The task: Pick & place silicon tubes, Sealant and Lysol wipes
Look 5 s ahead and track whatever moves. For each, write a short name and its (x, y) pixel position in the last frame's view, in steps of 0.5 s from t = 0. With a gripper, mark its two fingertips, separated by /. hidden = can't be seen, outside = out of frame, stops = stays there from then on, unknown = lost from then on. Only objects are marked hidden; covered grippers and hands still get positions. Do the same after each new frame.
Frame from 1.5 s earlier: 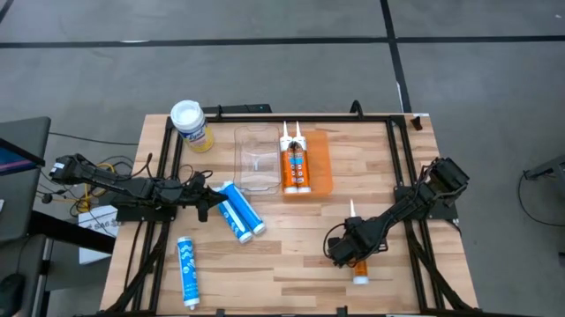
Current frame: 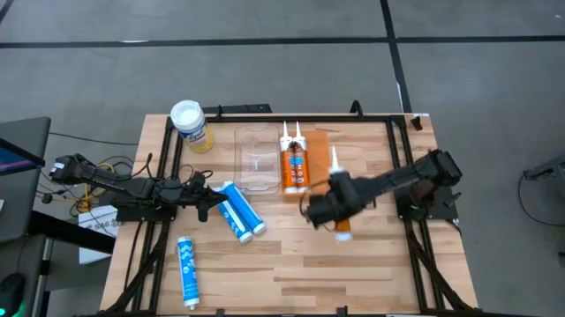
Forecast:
orange sealant tube: (340, 203) (326, 161) (320, 154) (316, 150) (317, 154) (316, 156) (317, 158) (316, 159) (315, 161) stops
robot's right gripper: (332, 201)/(345, 199) (316, 146)/(327, 145) (310, 147)/(320, 146) (311, 152)/(321, 150) (310, 156)/(320, 155) (309, 158)/(320, 156) (309, 158)/(320, 156) (308, 159)/(320, 157) (307, 159)/(321, 157) (304, 158)/(318, 155) (318, 161)/(333, 155)

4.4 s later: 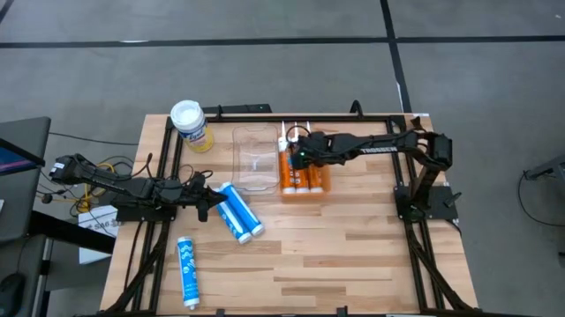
robot's left gripper: (229, 197)/(229, 197) (229, 197)/(229, 197) (229, 197)/(229, 197) (228, 204)/(228, 204) (228, 191)/(228, 191) (221, 201)/(221, 201) (209, 218)/(209, 218) (190, 250)/(190, 250) (186, 272)/(186, 272) (183, 266)/(189, 267) (176, 266)/(189, 266)
robot's right gripper: (303, 160)/(317, 157) (318, 159)/(333, 154) (316, 160)/(331, 154) (332, 144)/(349, 138) (357, 151)/(371, 146) (354, 166)/(365, 160) (356, 168)/(367, 161) (356, 171)/(367, 164) (355, 175)/(365, 168) (355, 181)/(365, 172) (355, 182)/(364, 173)

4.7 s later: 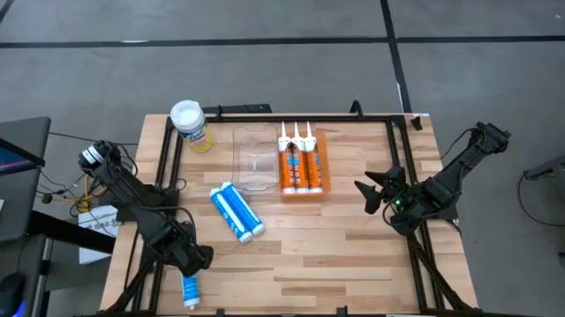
blue silicone tube with white lettering: (188, 272) (188, 272) (188, 272) (188, 275) (187, 279) (188, 275) (192, 267) (201, 248) (211, 229) (213, 225) (214, 225)
robot's left gripper: (177, 265)/(187, 266) (178, 266)/(190, 266) (179, 271)/(191, 271) (183, 276)/(195, 275) (183, 278)/(195, 278) (185, 275)/(197, 275) (193, 261)/(205, 261) (208, 231)/(219, 231) (201, 224)/(212, 224) (209, 213)/(212, 225) (215, 216)/(209, 227)

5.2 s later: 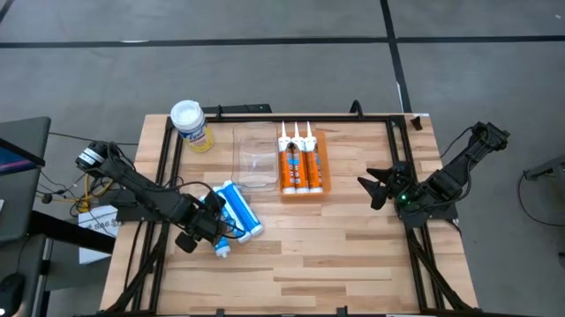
blue silicone tube with white lettering: (214, 225) (214, 225) (214, 225) (214, 225) (214, 225) (210, 226) (207, 227) (207, 225) (212, 229) (217, 219) (238, 190)
robot's left gripper: (215, 220)/(208, 229) (214, 225)/(207, 235) (217, 226)/(207, 239) (221, 227)/(208, 240) (221, 222)/(208, 233) (221, 227)/(208, 238) (215, 227)/(206, 236) (214, 228)/(205, 236) (220, 229)/(212, 239) (236, 215)/(237, 228) (255, 164)/(265, 167)

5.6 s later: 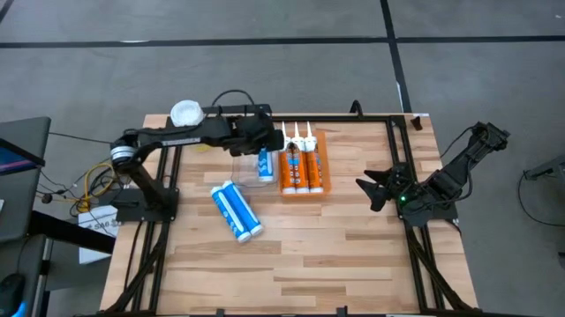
robot's left gripper: (264, 146)/(274, 144) (259, 139)/(269, 136) (262, 146)/(272, 144) (265, 149)/(276, 148) (268, 154)/(279, 153) (268, 154)/(279, 153) (267, 155)/(282, 153) (249, 153)/(265, 153) (223, 198)/(241, 195) (223, 218)/(239, 210) (219, 222)/(234, 213)

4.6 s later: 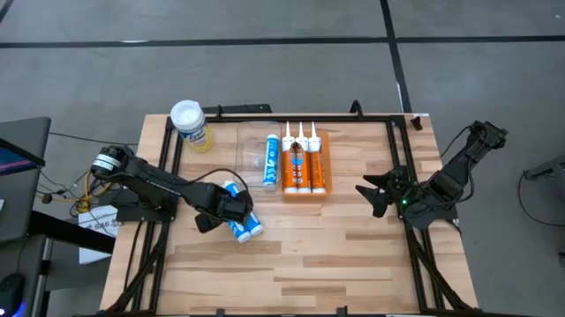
blue silicone tube: (230, 215) (225, 216) (217, 218) (217, 218) (215, 218) (220, 210) (229, 196) (247, 165) (252, 133) (257, 131) (253, 138)
robot's left gripper: (224, 220)/(239, 211) (218, 224)/(232, 215) (209, 222)/(224, 214) (209, 225)/(223, 216) (209, 221)/(219, 215) (206, 213)/(218, 210) (227, 196)/(238, 194) (247, 165)/(258, 164) (253, 129)/(263, 128) (257, 131)/(267, 129) (248, 138)/(258, 137)
robot's right gripper: (356, 186)/(363, 176) (356, 186)/(363, 176) (356, 185)/(363, 176) (356, 185)/(363, 176) (356, 185)/(363, 176) (359, 183)/(367, 172) (359, 184)/(368, 169) (364, 180)/(371, 165) (365, 187)/(370, 171) (364, 203)/(364, 187) (360, 202)/(361, 186)

